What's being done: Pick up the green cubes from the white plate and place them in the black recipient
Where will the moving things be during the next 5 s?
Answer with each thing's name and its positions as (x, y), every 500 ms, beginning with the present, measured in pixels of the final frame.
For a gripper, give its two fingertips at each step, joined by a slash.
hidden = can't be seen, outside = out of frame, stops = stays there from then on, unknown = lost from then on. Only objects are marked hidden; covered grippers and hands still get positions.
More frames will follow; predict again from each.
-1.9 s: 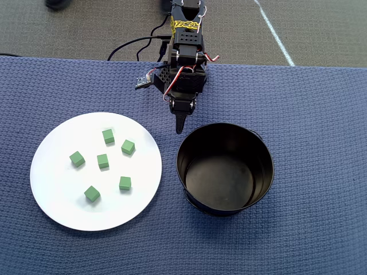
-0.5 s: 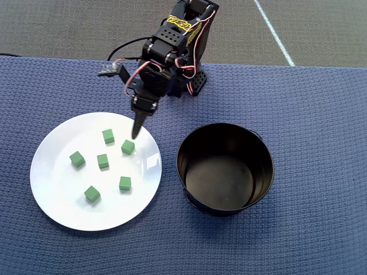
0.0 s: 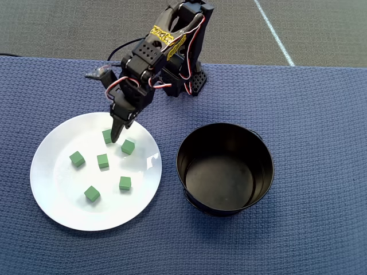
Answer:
green cube: (128, 147) (128, 147) (128, 148) (125, 144) (143, 125) (165, 137) (185, 158) (206, 178) (210, 182) stops
gripper: (125, 131)/(118, 139) (128, 141)/(120, 150) (127, 145)/(121, 154) (126, 145)/(125, 147) (136, 119)/(135, 120) (197, 157)/(197, 158) (218, 162)/(222, 177) (143, 140)/(149, 159) (105, 128)/(118, 147) (99, 131)/(109, 150) (98, 132)/(103, 152)

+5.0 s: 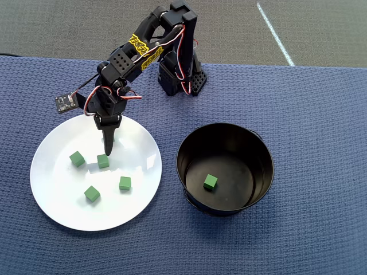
green cube: (210, 182) (210, 182) (210, 182) (209, 184) (207, 189) (205, 193) (203, 199) stops
green cube: (108, 136) (108, 135) (107, 135) (126, 138) (174, 146) (223, 155) (241, 175) stops
gripper: (98, 132)/(103, 152) (104, 132)/(111, 152) (103, 133)/(103, 135) (103, 130)/(103, 131) (175, 135)/(175, 137) (210, 151)/(218, 162) (158, 144)/(157, 163) (122, 161)/(114, 179) (130, 173)/(130, 193) (122, 173)/(122, 193) (121, 175)/(122, 191)

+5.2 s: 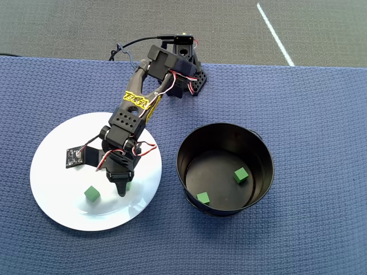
green cube: (125, 183) (124, 184) (124, 178) (152, 146) (225, 159) (220, 171) (217, 180) stops
gripper: (121, 176)/(121, 189) (121, 177)/(121, 185) (119, 176)/(119, 178) (144, 144)/(144, 145) (218, 159)/(218, 161) (197, 156)/(208, 181) (112, 151)/(117, 174) (101, 146)/(114, 166) (96, 151)/(104, 170) (95, 154)/(96, 172) (97, 157)/(99, 172)

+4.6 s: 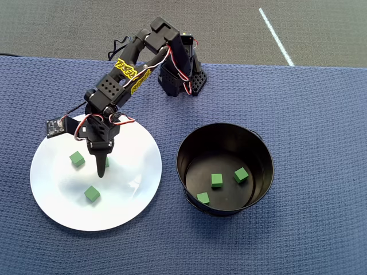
green cube: (241, 175) (241, 175) (241, 175) (241, 175) (241, 176) (245, 177) (248, 178) stops
green cube: (103, 161) (103, 160) (103, 157) (119, 148) (193, 152) (211, 155) (229, 158) (233, 158) stops
gripper: (97, 154)/(99, 172) (97, 157)/(99, 171) (98, 158)/(99, 160) (110, 141)/(110, 143) (203, 155)/(204, 156) (207, 151)/(223, 170) (119, 156)/(114, 159) (99, 167)/(97, 167) (86, 159)/(77, 161) (83, 159)/(68, 164) (83, 159)/(70, 164)

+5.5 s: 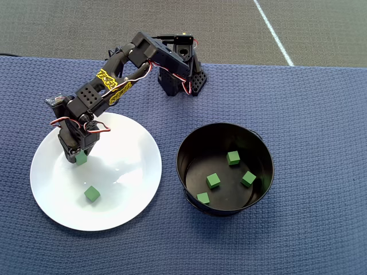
green cube: (80, 158) (80, 144) (143, 170) (206, 196) (235, 200) (240, 199) stops
green cube: (92, 194) (92, 194) (92, 194) (92, 194) (92, 194) (92, 194) (92, 194) (92, 194) (92, 194) (91, 193) (86, 188)
gripper: (82, 158)/(80, 159) (82, 145)/(80, 146) (162, 147)/(161, 148) (220, 153)/(222, 160) (153, 165)/(145, 176) (105, 179)/(96, 194) (96, 179)/(105, 196) (85, 185)/(101, 199) (83, 188)/(97, 201) (84, 190)/(95, 200) (85, 189)/(86, 190)

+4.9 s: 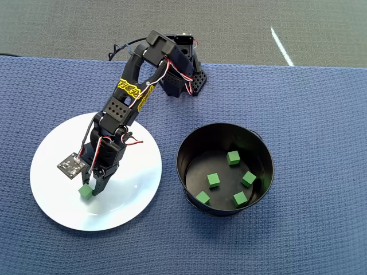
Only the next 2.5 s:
green cube: (86, 191) (123, 160) (166, 145) (195, 148) (203, 156) (205, 162)
gripper: (85, 189)/(87, 191) (107, 162)/(109, 163) (202, 128)/(203, 129) (207, 147)/(208, 149) (206, 141)/(209, 147) (175, 118)/(175, 118)

